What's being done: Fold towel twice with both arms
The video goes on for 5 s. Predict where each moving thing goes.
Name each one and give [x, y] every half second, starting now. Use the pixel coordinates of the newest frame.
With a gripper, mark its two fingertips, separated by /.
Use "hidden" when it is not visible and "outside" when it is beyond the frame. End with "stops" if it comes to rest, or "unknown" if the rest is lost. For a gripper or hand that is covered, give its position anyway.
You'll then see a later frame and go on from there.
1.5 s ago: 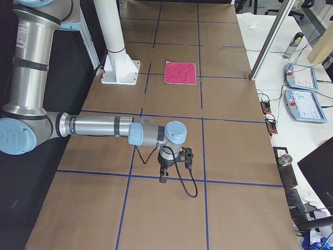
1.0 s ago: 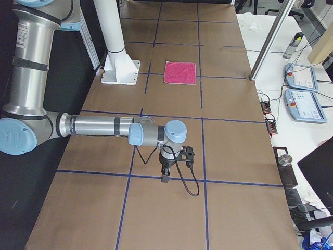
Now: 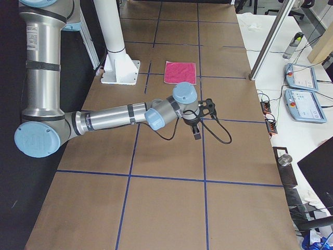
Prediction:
robot's left gripper: outside [193, 12]/[190, 15] [182, 30]/[181, 33] [172, 50]/[171, 55] [170, 57]/[170, 60] [168, 58]/[167, 61] [167, 61]/[167, 63] stops
robot's right gripper: [192, 122]/[197, 137] [187, 93]/[189, 107] [178, 77]/[176, 89] [170, 74]/[167, 84] [167, 74]/[165, 84] [166, 75]/[164, 84] [165, 75]/[163, 85] [165, 76]/[163, 85] [166, 76]/[165, 85] [168, 76]/[166, 84] [169, 77]/[167, 85]

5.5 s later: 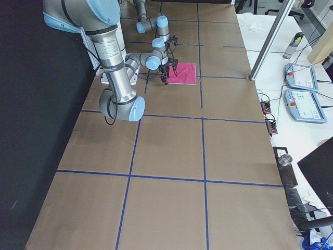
robot's left gripper: [168, 61]/[168, 63] [168, 61]/[168, 63] [168, 61]/[168, 63] [168, 62]/[168, 63] [168, 62]/[168, 62] [170, 60]/[170, 60] [168, 50]/[168, 50] [168, 49]/[168, 49] [173, 53]/[173, 53] [177, 54]/[177, 55] [179, 55]/[179, 55]
robot's right gripper: [168, 78]/[166, 84] [166, 79]/[165, 84] [166, 81]/[165, 83] [166, 82]/[166, 82] [166, 82]/[166, 82] [164, 76]/[164, 76] [162, 69]/[162, 69] [162, 71]/[162, 72] [165, 75]/[165, 75] [169, 76]/[169, 76] [177, 77]/[177, 77]

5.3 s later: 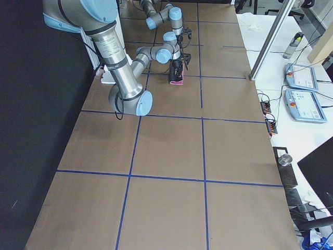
robot's left gripper: [180, 55]/[180, 55] [191, 54]/[191, 57] [195, 49]/[195, 56] [188, 51]/[187, 57] [180, 57]/[181, 61] [178, 59]/[178, 63] [177, 60]/[177, 63] [175, 61]/[176, 64] stops
robot's right gripper: [181, 78]/[181, 79] [192, 77]/[191, 81] [197, 74]/[195, 82] [198, 78]/[197, 87] [198, 83]/[199, 93] [199, 86]/[201, 96] stops

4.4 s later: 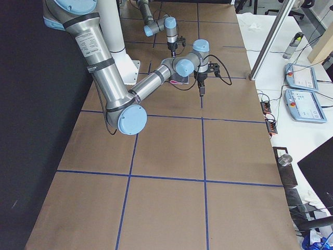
robot's left gripper: [175, 62]/[175, 63] [175, 62]/[175, 62] [176, 63]/[176, 64] [179, 70]/[179, 70] [179, 76]/[179, 77] [176, 78]/[176, 80] [181, 65]/[180, 73] [189, 36]/[186, 42] [194, 10]/[190, 15] outside/[188, 1] outside
robot's right gripper: [199, 86]/[201, 96] [200, 86]/[202, 96] [200, 90]/[203, 100] [200, 94]/[203, 105] [201, 96]/[203, 107] [201, 96]/[203, 107] [201, 96]/[204, 107] [200, 110]/[204, 122] [187, 139]/[191, 155] [167, 162]/[167, 179] [163, 165]/[163, 183]

